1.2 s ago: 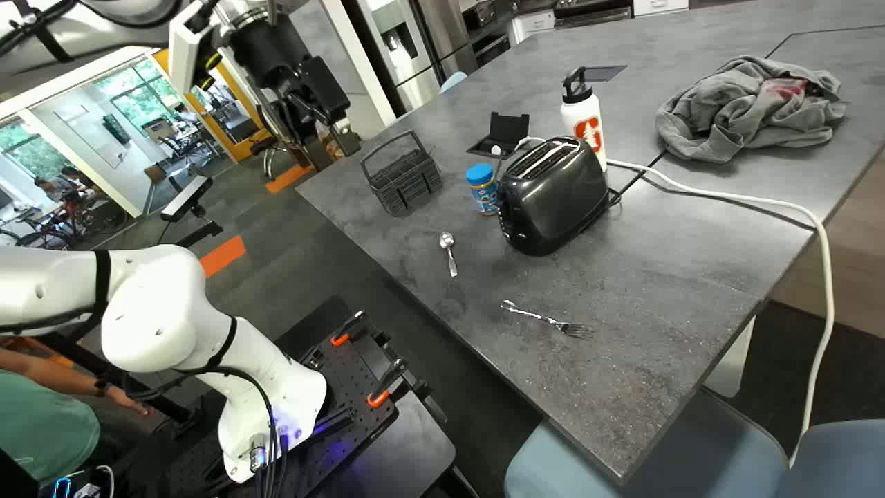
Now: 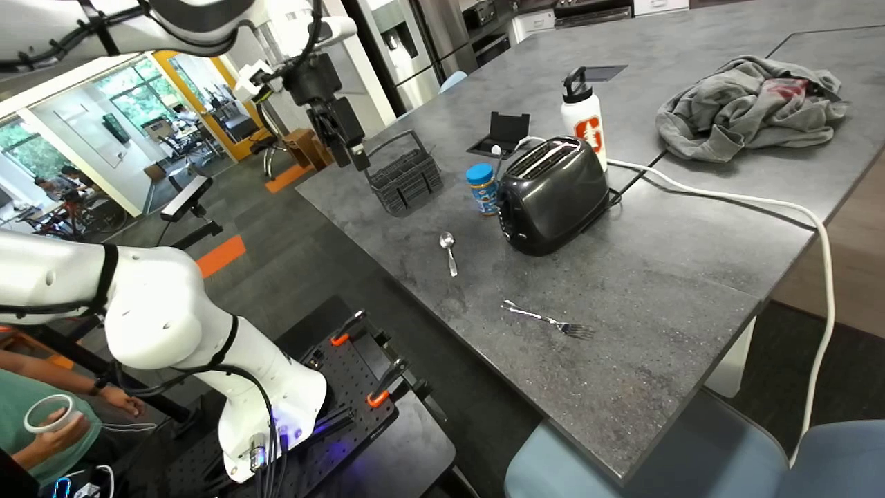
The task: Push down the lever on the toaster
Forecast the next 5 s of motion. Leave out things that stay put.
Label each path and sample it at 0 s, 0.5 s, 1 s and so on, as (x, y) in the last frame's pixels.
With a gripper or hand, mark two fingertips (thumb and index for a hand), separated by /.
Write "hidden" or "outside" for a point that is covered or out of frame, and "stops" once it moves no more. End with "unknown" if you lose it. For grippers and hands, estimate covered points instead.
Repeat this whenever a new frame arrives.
robot gripper: (343, 166)/(364, 169) (408, 185)/(413, 183) (412, 187)/(418, 184) (443, 199)/(448, 197) (456, 202)/(460, 199) (472, 200)/(476, 197) (487, 199)/(492, 196) (495, 199)/(499, 196) (497, 202)/(501, 199) (498, 206)/(502, 203) (500, 211)/(504, 208)
hand on the left: (62, 411)/(86, 419) (26, 413)/(47, 420) (6, 423)/(13, 430) (30, 425)/(55, 434) outside outside (4, 433)/(15, 440) (4, 432)/(18, 441) (6, 433)/(23, 446) (13, 444)/(31, 457) (17, 448)/(35, 461)

